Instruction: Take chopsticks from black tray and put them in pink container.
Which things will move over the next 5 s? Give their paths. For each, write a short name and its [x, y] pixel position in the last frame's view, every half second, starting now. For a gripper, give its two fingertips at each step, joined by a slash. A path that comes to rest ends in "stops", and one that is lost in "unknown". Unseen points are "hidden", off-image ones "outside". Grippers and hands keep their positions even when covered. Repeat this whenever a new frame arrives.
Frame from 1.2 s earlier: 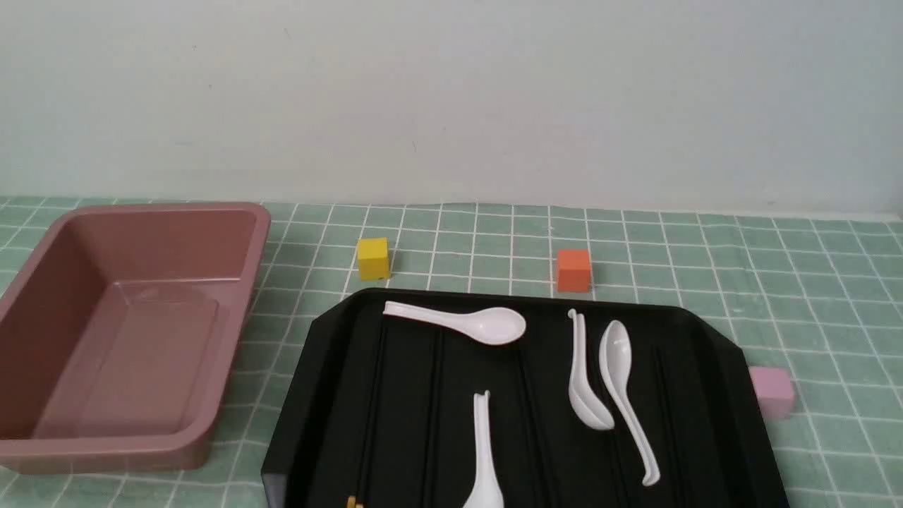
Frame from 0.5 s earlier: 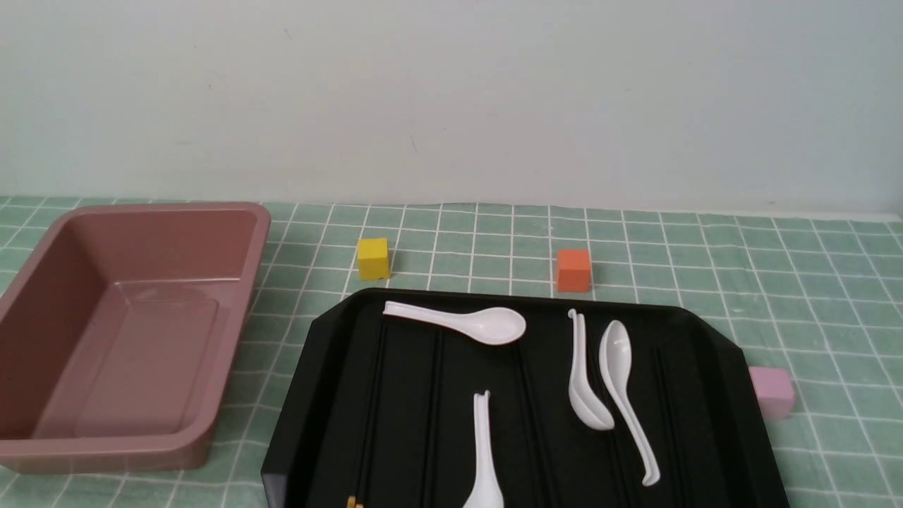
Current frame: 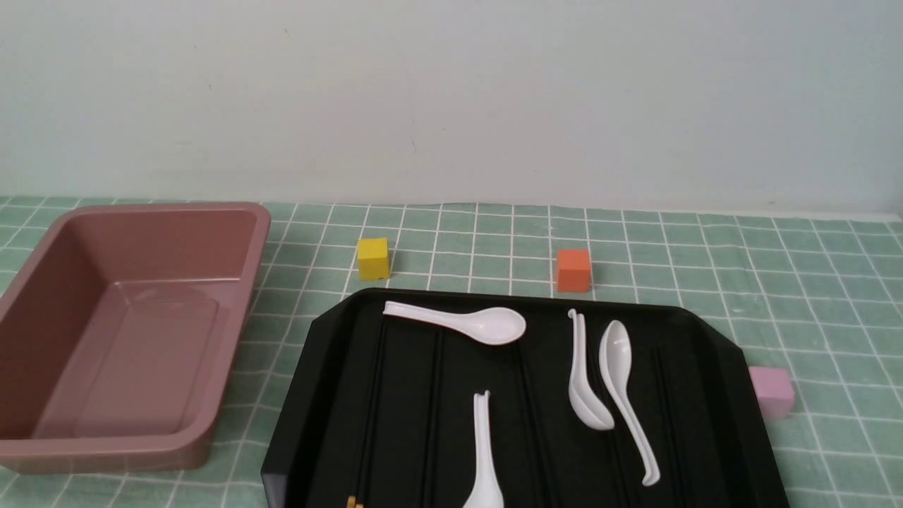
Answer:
black chopstick with gold band: [365, 419] [365, 419] [365, 419] [365, 419] [365, 419] [365, 419] [364, 418] [357, 410] [255, 349] [115, 287] [126, 320]
black chopstick with gold band: [372, 423] [372, 423] [372, 423] [372, 423] [372, 423] [372, 423] [371, 422] [364, 414] [262, 353] [122, 292] [138, 342]
robot's left gripper: outside outside [87, 492]/[76, 470] [140, 425]/[140, 425] [351, 472]/[351, 472] [366, 433]/[400, 435] [372, 415]/[409, 417] [384, 436]/[403, 438] [304, 303]/[319, 302] [123, 277]/[137, 276] [127, 316]/[157, 316]

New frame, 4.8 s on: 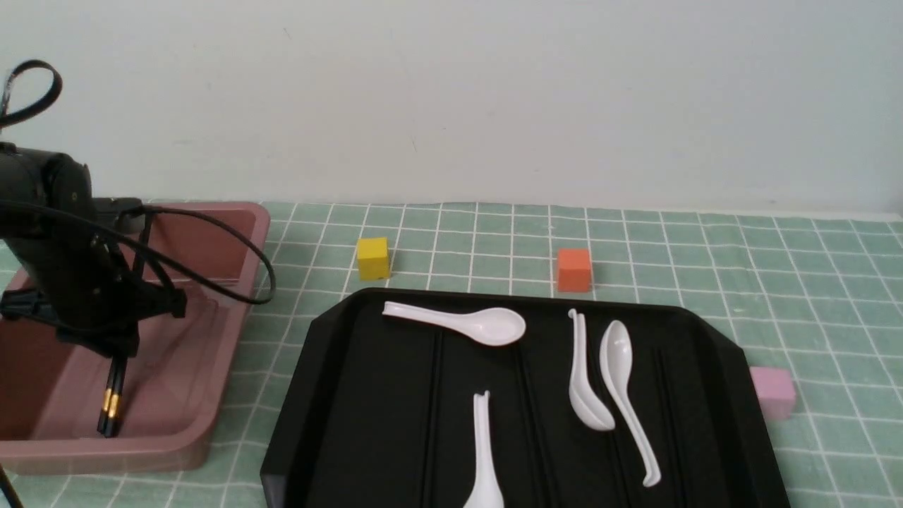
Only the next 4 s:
black chopstick with gold band: [131, 326] [144, 358] stops
robot's left gripper: [138, 310]/[154, 310] [69, 271]/[94, 270] [43, 283]/[43, 283] [7, 463]/[7, 463] outside outside outside stops

